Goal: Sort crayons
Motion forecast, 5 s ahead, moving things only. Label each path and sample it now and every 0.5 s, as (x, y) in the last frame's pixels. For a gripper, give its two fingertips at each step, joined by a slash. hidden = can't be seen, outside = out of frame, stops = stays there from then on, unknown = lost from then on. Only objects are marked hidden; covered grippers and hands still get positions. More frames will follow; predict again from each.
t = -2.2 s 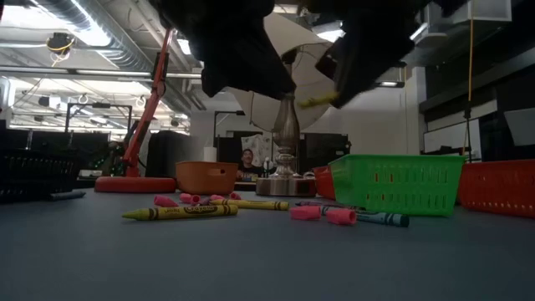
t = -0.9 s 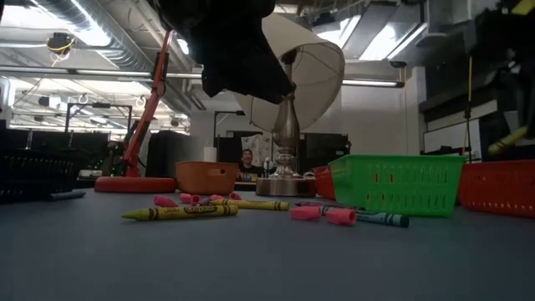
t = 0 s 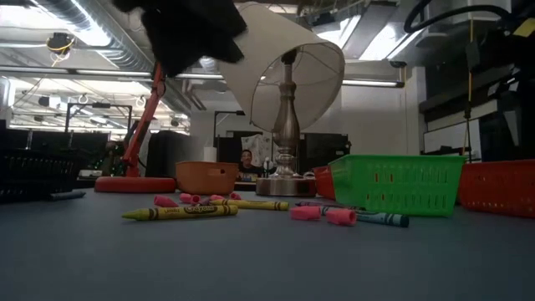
blue crayon: hidden hidden hidden hidden hidden (265, 147) (348, 90) hidden hidden hidden hidden
robot's left gripper: (243, 60)/(240, 36) (163, 38)/outside (59, 256)/outside outside outside (214, 146)/(213, 145) (359, 77)/(359, 77) (357, 102)/(357, 101) (353, 105)/(358, 102) (353, 94)/(359, 87) (283, 23)/(282, 10)
robot's right gripper: outside/(526, 158) outside/(525, 157) outside/(520, 155) outside/(520, 155) (530, 149)/(515, 152) (527, 146)/(512, 151) (490, 133)/(480, 138) (454, 90)/(445, 104) (439, 56)/(429, 76) (413, 19)/(403, 49) (385, 22)/(376, 57)

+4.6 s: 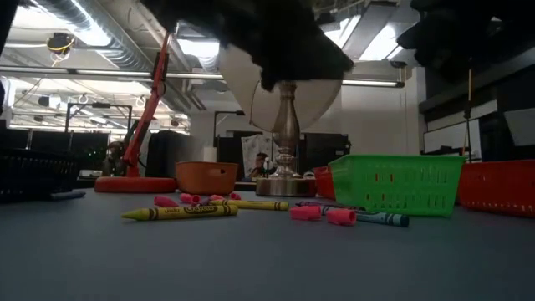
blue crayon: (363, 216) (363, 216) (363, 216) (363, 216) (363, 216) (363, 216) (363, 216) (362, 216) (364, 217) (383, 169) (385, 117)
robot's left gripper: (347, 76)/(352, 68) (268, 20)/(264, 5) (243, 31)/(238, 19) (244, 31)/(239, 19) (244, 31)/(239, 18) (245, 32)/(242, 21) (245, 32)/(241, 21) (245, 33)/(241, 22) (212, 44)/(206, 32) (184, 46)/(177, 32) (181, 123)/(179, 117)
robot's right gripper: (409, 16)/(398, 49) (390, 29)/(380, 64) (413, 44)/(404, 73) (389, 149)/(386, 157) (369, 192)/(371, 193) (378, 210)/(380, 208) (382, 223)/(385, 221) (382, 240)/(384, 239) (385, 238)/(386, 238) (430, 187)/(429, 189) (412, 100)/(411, 102)

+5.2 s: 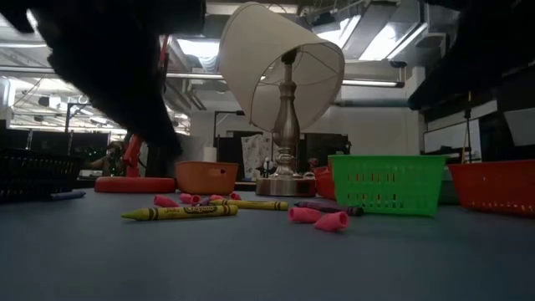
blue crayon: (379, 103) (377, 130) hidden hidden hidden hidden hidden hidden hidden hidden hidden
yellow crayon: (181, 212) (181, 212) (187, 214) (194, 215) (220, 203) (271, 142) (327, 62) (346, 38) (347, 37) (347, 36) (415, 43)
robot's left gripper: (177, 158)/(176, 155) (174, 195)/(175, 196) (173, 220)/(173, 224) (178, 223)/(179, 226) (206, 215)/(206, 215) (249, 142)/(249, 141) (321, 62)/(321, 61) (335, 49)/(335, 49) (335, 48)/(336, 47) (334, 52)/(338, 43) (326, 65)/(334, 49)
robot's right gripper: (407, 106)/(407, 107) (396, 133)/(396, 133) (395, 143)/(396, 143) (388, 134)/(389, 138) (377, 99)/(372, 111) (389, 93)/(381, 109) (381, 41)/(367, 64) (368, 10)/(354, 38) (361, 26)/(360, 29) (358, 26)/(356, 28) (416, 34)/(414, 38)

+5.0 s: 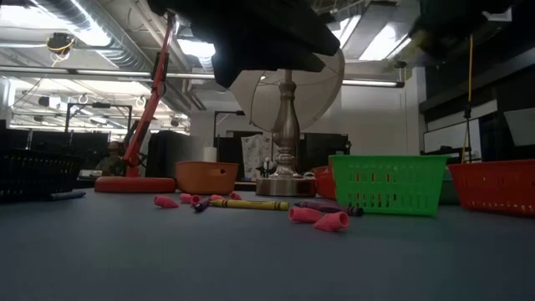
yellow crayon: (249, 204) (249, 204) (249, 204) (249, 204) (249, 204) (244, 205) (239, 206) (254, 147) (314, 52) (339, 16) (339, 2)
robot's left gripper: (326, 65)/(334, 49) (326, 66)/(334, 50) (322, 87)/(330, 76) (285, 143)/(291, 141) (277, 200)/(281, 202) (273, 213)/(276, 215) (276, 212)/(277, 212) (291, 163)/(291, 163) (369, 10)/(369, 9) outside outside
robot's right gripper: (416, 34)/(414, 38) outside outside outside outside/(531, 110) (517, 56)/(502, 76) (493, 46)/(479, 66) (471, 41)/(459, 62) (428, 52)/(419, 75) (351, 26)/(347, 45) outside/(333, 10)

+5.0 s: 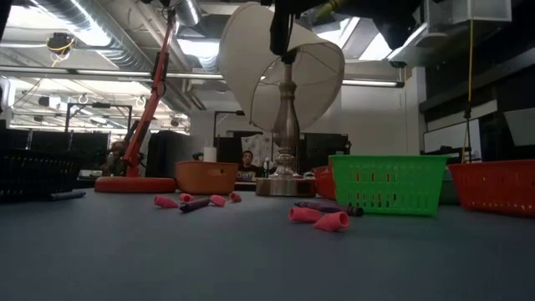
yellow crayon: (339, 2) (339, 2) (371, 24) (403, 46) (478, 89) (517, 111) (518, 147) hidden hidden hidden hidden
purple crayon: (195, 205) (195, 205) (195, 205) (195, 205) (195, 205) (195, 205) (195, 205) (195, 205) (196, 205) (198, 204) (204, 198)
pink eraser cap: (217, 200) (217, 200) (217, 200) (217, 200) (217, 200) (217, 200) (217, 200) (219, 200) (229, 201) (238, 202) (246, 203)
robot's left gripper: outside outside outside outside (360, 30)/(367, 15) (332, 86)/(338, 76) (233, 174)/(239, 170) (204, 190)/(212, 189) (188, 208)/(198, 207) (191, 207)/(195, 207) (195, 206)/(195, 206)
robot's right gripper: outside/(333, 10) outside/(333, 4) outside/(336, 6) (380, 33)/(378, 37) (472, 108)/(471, 109) (517, 129)/(515, 130) (517, 128)/(510, 131) (501, 123)/(495, 127) (488, 113)/(482, 119) (475, 100)/(470, 108) (448, 96)/(446, 103)

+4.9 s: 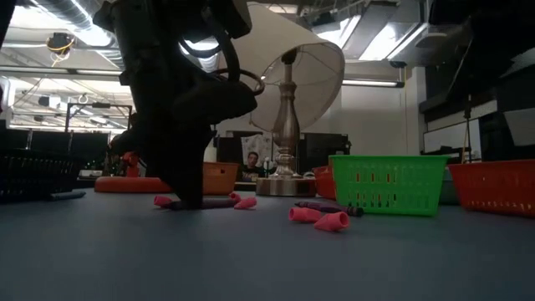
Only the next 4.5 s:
purple crayon: (199, 204) (223, 173) (219, 150) (210, 135) (206, 137) hidden hidden hidden hidden hidden
robot's left gripper: (194, 207)/(194, 207) (214, 184)/(214, 184) (208, 135)/(208, 135) (206, 136)/(206, 136) (201, 138)/(204, 139) (204, 136)/(209, 137) (212, 132)/(217, 132) (239, 108)/(245, 106) (317, 47)/(321, 40) (362, 71)/(366, 65)
robot's right gripper: (451, 98)/(448, 104) (437, 96)/(435, 101) (439, 125)/(437, 127) (431, 115)/(428, 121) (420, 65)/(414, 73) outside/(407, 8) (405, 11)/(396, 19) (424, 38)/(416, 47) (439, 28)/(430, 38) (439, 43)/(430, 51)

